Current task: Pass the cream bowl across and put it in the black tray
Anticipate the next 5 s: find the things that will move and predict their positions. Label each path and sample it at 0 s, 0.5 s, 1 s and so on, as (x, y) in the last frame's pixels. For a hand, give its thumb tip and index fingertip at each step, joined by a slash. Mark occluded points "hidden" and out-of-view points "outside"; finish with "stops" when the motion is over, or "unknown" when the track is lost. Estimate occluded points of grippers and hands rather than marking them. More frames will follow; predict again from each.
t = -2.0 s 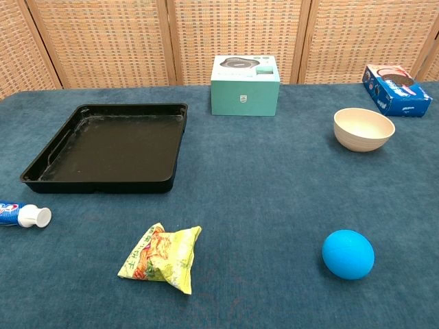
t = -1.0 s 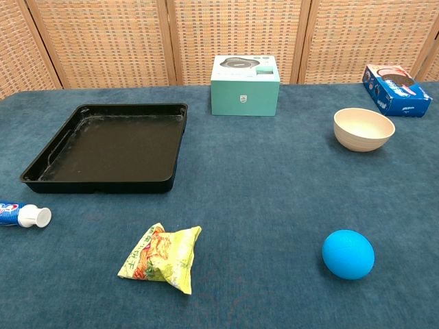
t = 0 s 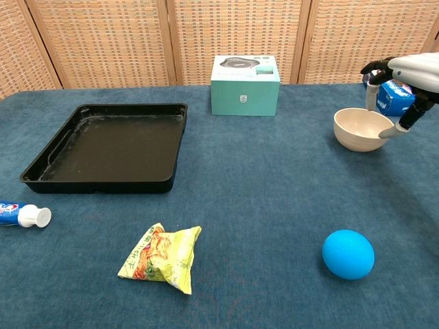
cream bowl: (364, 130) (364, 130) (363, 129) (363, 127) (361, 121) (327, 112) (273, 125) (244, 137) (236, 141) stops
right robot hand: (381, 136)/(370, 109) (373, 138)/(367, 120) (373, 143)/(370, 129) (370, 141)/(373, 133) (363, 138)/(365, 130) (332, 132)/(334, 123) (279, 145)/(280, 136) (255, 158)/(246, 135) (281, 162)/(250, 102) (357, 143)/(322, 72) outside

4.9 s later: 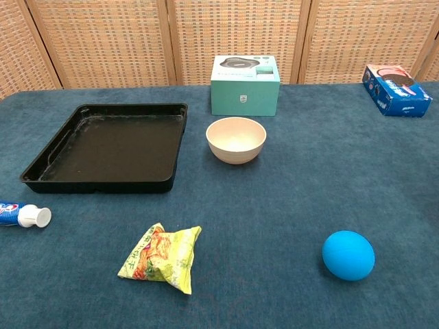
cream bowl: (236, 141) (236, 141) (236, 141) (236, 141) (236, 141) (236, 141) (238, 139) (228, 127) (170, 101) (115, 120) (122, 129)
left robot hand: outside outside outside (174, 133)/(196, 108) (199, 151)/(215, 132) (214, 156)/(225, 142) (222, 156)/(229, 147) (210, 147)/(215, 138) (152, 121)/(156, 113) (97, 140)/(104, 130) (99, 150)/(118, 130)

